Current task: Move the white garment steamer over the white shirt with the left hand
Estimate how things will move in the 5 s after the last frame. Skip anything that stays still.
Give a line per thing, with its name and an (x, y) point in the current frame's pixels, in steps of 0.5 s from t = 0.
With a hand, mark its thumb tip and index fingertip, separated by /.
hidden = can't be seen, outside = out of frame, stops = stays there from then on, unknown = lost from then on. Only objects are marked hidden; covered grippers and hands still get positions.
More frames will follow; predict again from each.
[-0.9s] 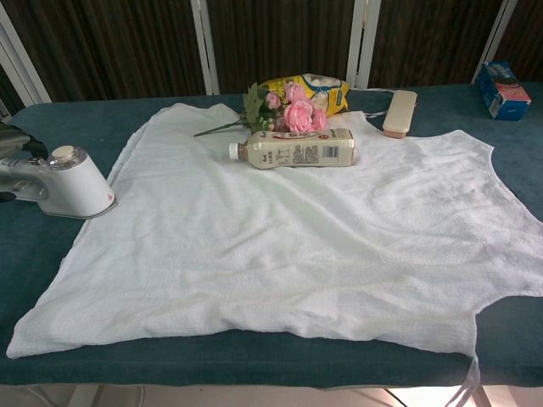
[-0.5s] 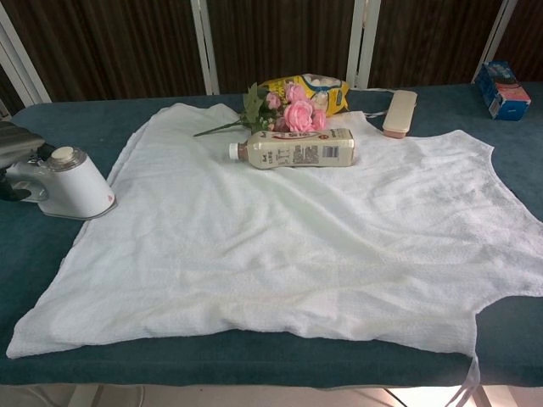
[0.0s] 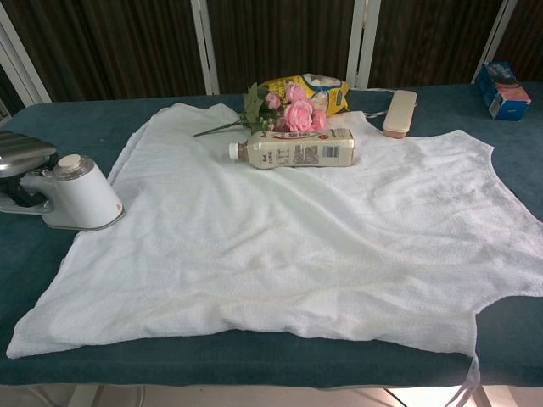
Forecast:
white garment steamer: (63, 194) (75, 196) (73, 166) (118, 146) (173, 173) (167, 179) (141, 167) (164, 176) (192, 200) (168, 187) (127, 151)
left five-fingered robot hand: (42, 200)/(54, 166) (58, 201)/(76, 169) (52, 177)/(59, 140) (103, 158)/(107, 119) (161, 181)/(173, 146) (157, 185)/(166, 153) (130, 172)/(136, 143) (154, 182)/(159, 151) (182, 206)/(191, 173) (157, 191)/(166, 160) (115, 157)/(119, 127)

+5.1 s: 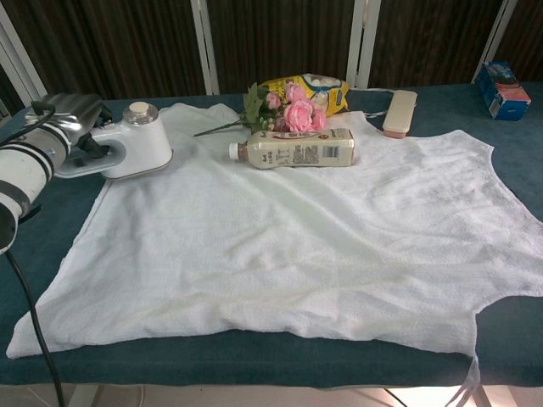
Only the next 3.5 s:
white garment steamer: (120, 144) (134, 140) (113, 159) (99, 185) (110, 202) stops
left five-fingered robot hand: (108, 150)/(110, 120) (125, 147)/(131, 113) (100, 167)/(111, 131) (84, 191)/(100, 156) (97, 205)/(120, 167) (93, 206)/(122, 145) (84, 206)/(115, 123) outside

